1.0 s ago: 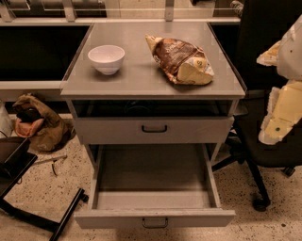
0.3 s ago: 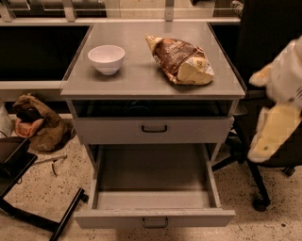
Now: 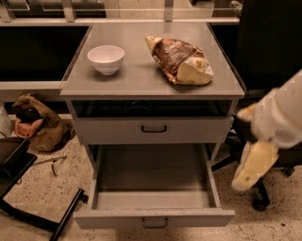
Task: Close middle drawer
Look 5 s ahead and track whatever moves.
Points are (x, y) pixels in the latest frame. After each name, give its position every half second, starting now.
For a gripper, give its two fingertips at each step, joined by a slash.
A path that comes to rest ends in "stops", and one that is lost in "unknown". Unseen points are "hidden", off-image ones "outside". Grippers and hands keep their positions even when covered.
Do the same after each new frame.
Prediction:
robot gripper: (238, 115)/(238, 187) (229, 142)/(230, 211) (220, 161)/(221, 225) (211, 176)/(212, 234) (201, 195)/(202, 239) (197, 200)/(199, 239) (195, 207)/(198, 239) (194, 214)/(198, 239) (201, 220)/(206, 239) (198, 222)/(204, 239) (188, 219)/(193, 239)

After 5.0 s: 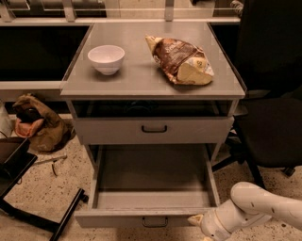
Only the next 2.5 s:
gray drawer with black handle: (154, 185) (154, 178) (154, 170) (154, 167) (154, 161) (153, 150)
robot gripper: (188, 219)/(193, 239) (184, 213)/(189, 239) (183, 205)/(188, 239) (180, 199)/(185, 236) (175, 186)/(180, 223) (177, 179)/(180, 217)

